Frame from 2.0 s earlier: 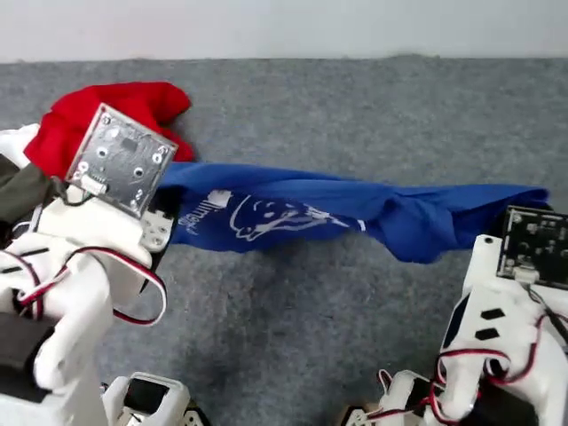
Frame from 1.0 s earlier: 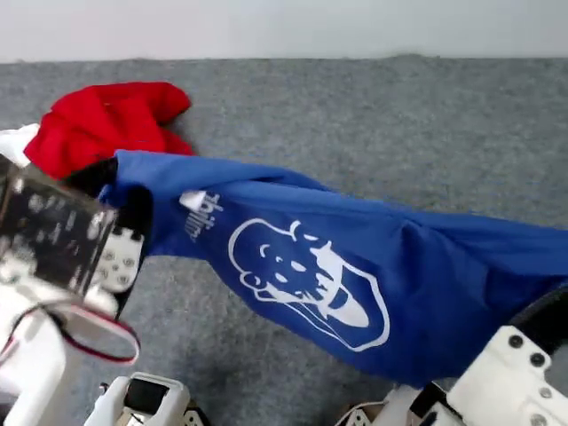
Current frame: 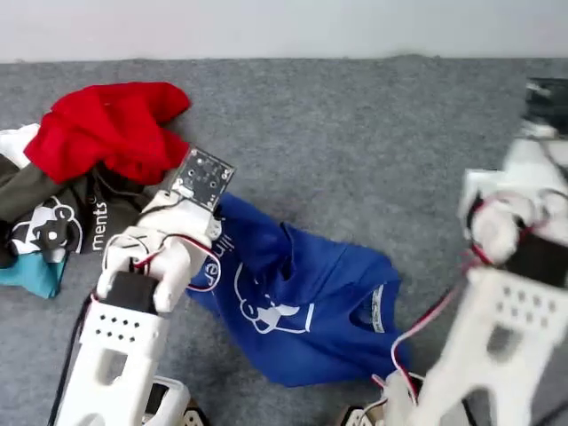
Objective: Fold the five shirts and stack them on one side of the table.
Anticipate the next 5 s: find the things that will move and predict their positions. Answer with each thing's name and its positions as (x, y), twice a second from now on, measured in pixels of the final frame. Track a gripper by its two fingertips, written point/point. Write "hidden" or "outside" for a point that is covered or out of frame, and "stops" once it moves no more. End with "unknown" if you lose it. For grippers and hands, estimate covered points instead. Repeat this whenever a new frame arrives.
blue printed T-shirt: (297, 297) (295, 300) (295, 300) (295, 300) (295, 300) (296, 298) (301, 289) (310, 278) (294, 283) (285, 294) (286, 297)
left gripper: (206, 217)/(214, 222) (190, 233)/(197, 236) (189, 237)/(196, 241) (188, 242)/(195, 245) (188, 243)/(195, 246) (188, 243)/(195, 245) (187, 229)/(194, 233) (186, 210)/(193, 214) (182, 189)/(189, 193) (180, 200)/(187, 204) (181, 213)/(188, 217)
right gripper: (484, 186)/(528, 182) (327, 213)/(355, 204) (302, 227)/(329, 216) (278, 241)/(303, 228) (278, 247)/(291, 240) (299, 233)/(306, 229) (347, 206)/(355, 202) (429, 187)/(441, 185) (534, 189)/(549, 190) (437, 218)/(462, 210) (324, 241)/(354, 228)

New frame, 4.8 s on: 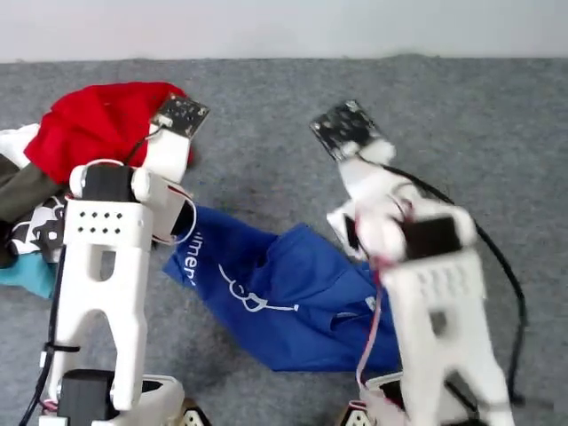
blue printed T-shirt: (286, 297) (286, 297) (286, 297) (286, 297) (291, 288) (306, 268) (334, 253) (367, 258) (371, 270) (357, 272) (328, 242)
left gripper: (180, 213)/(187, 217) (182, 214)/(189, 217) (182, 214)/(189, 217) (185, 217)/(192, 221) (186, 212)/(193, 215) (190, 191)/(197, 195) (201, 167)/(209, 171) (195, 175)/(205, 181) (205, 195)/(216, 201) (221, 206)/(231, 212) (212, 176)/(222, 180)
right gripper: (351, 238)/(383, 224) (284, 247)/(309, 234) (288, 257)/(304, 248) (291, 252)/(298, 248) (311, 219)/(319, 215) (370, 174)/(379, 171) (458, 193)/(475, 192) (534, 226)/(551, 229) (537, 212)/(550, 214) (495, 163)/(508, 163) (411, 104)/(421, 102)

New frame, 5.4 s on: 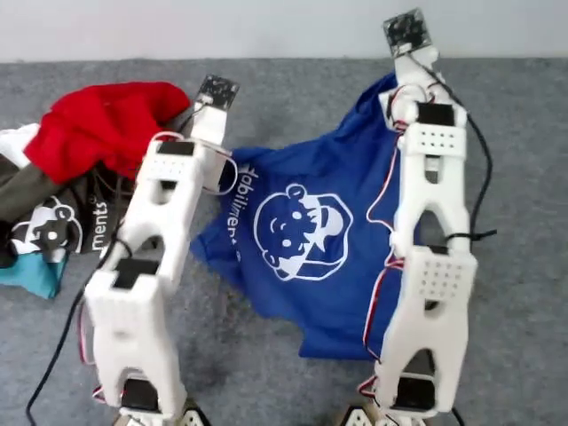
blue printed T-shirt: (321, 233) (319, 238) (319, 238) (319, 238) (319, 238) (315, 240) (311, 241) (311, 241) (311, 235) (313, 214) (314, 206)
left gripper: (213, 169)/(227, 171) (197, 162)/(222, 167) (185, 209)/(203, 217) (189, 244)/(208, 253) (190, 251)/(200, 257) (182, 280)/(188, 284) (173, 304)/(179, 307) (176, 298)/(183, 302) (186, 281)/(193, 284) (204, 265)/(210, 269) (211, 262)/(217, 265)
right gripper: (396, 99)/(408, 98) (395, 124)/(422, 122) (415, 138)/(444, 137) (406, 229)/(437, 225) (406, 240)/(437, 236) (398, 263)/(427, 259) (385, 307)/(410, 303) (383, 325)/(400, 321) (387, 303)/(395, 301) (389, 254)/(398, 253) (392, 221)/(410, 219)

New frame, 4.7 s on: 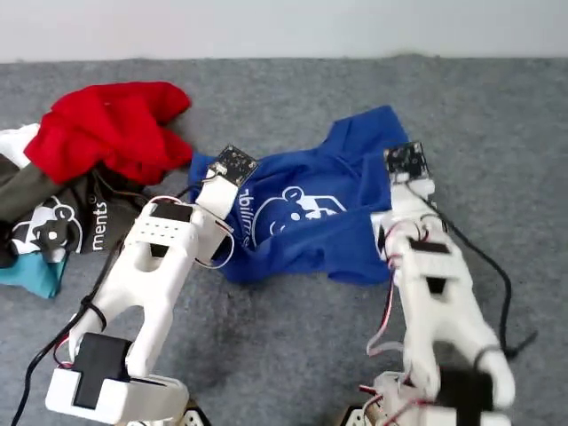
blue printed T-shirt: (313, 206) (315, 206) (315, 206) (315, 207) (315, 208) (316, 206) (311, 206) (302, 216) (297, 228) (295, 245) (296, 247)
left gripper: (211, 259)/(217, 263) (211, 264)/(217, 267) (211, 264)/(217, 268) (211, 269)/(217, 272) (211, 269)/(217, 272) (201, 256)/(207, 260) (149, 245)/(155, 248) (145, 269)/(151, 272) (142, 283)/(148, 287) (142, 284)/(148, 288) (152, 298)/(159, 302)
right gripper: (390, 235)/(399, 234) (392, 211)/(417, 209) (383, 257)/(406, 256) (380, 266)/(401, 264) (390, 264)/(398, 264) (411, 240)/(419, 238) (432, 251)/(441, 248) (460, 255)/(471, 253) (460, 269)/(474, 266) (417, 297)/(438, 291) (323, 332)/(342, 315)

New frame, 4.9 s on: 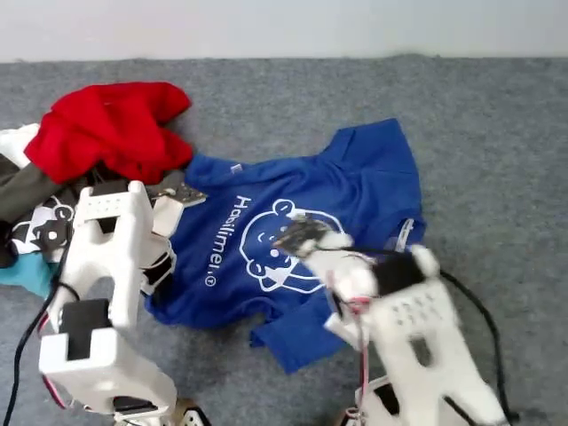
blue printed T-shirt: (296, 247) (296, 247) (296, 247) (296, 247) (296, 247) (295, 236) (296, 222) (302, 220) (305, 224) (308, 228) (309, 231)
left gripper: (152, 297)/(158, 301) (155, 302)/(162, 305) (155, 302)/(162, 305) (155, 302)/(162, 305) (155, 302)/(162, 305) (150, 286)/(156, 289) (147, 257)/(153, 260) (136, 198)/(142, 201) (157, 222)/(163, 225) (178, 246)/(184, 249) (183, 249)/(189, 252)
right gripper: (335, 327)/(357, 311) (271, 355)/(282, 333) (264, 357)/(275, 335) (271, 358)/(278, 344) (272, 351)/(275, 344) (307, 296)/(312, 289) (389, 250)/(396, 244) (431, 231)/(440, 225) (357, 286)/(367, 274) (283, 342)/(293, 324) (271, 350)/(278, 336)

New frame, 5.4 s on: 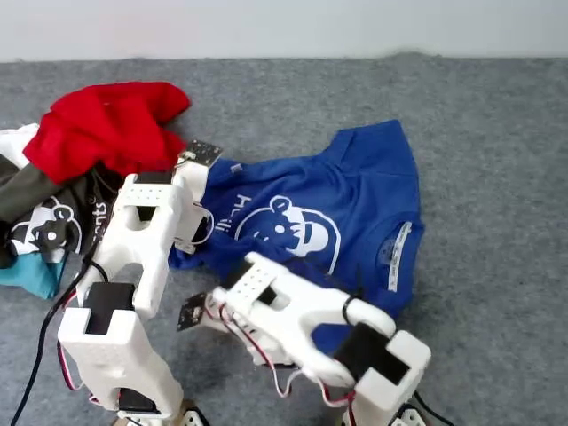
blue printed T-shirt: (309, 233) (305, 232) (301, 231) (297, 231) (298, 235) (300, 240) (300, 241) (300, 241) (300, 243) (301, 246) (302, 250)
left gripper: (185, 248)/(191, 251) (172, 249)/(178, 253) (160, 251)/(166, 254) (147, 252)/(154, 256) (152, 264)/(159, 268) (158, 276)/(164, 280) (160, 282)/(166, 285) stops
right gripper: (273, 346)/(278, 339) (327, 323)/(334, 317) (381, 300)/(390, 295) (435, 277)/(446, 272) (388, 282)/(401, 274) (342, 287)/(357, 276) (321, 289)/(336, 278) (317, 289)/(330, 279) (320, 289)/(331, 280) (333, 290)/(343, 283) (347, 291)/(354, 285)

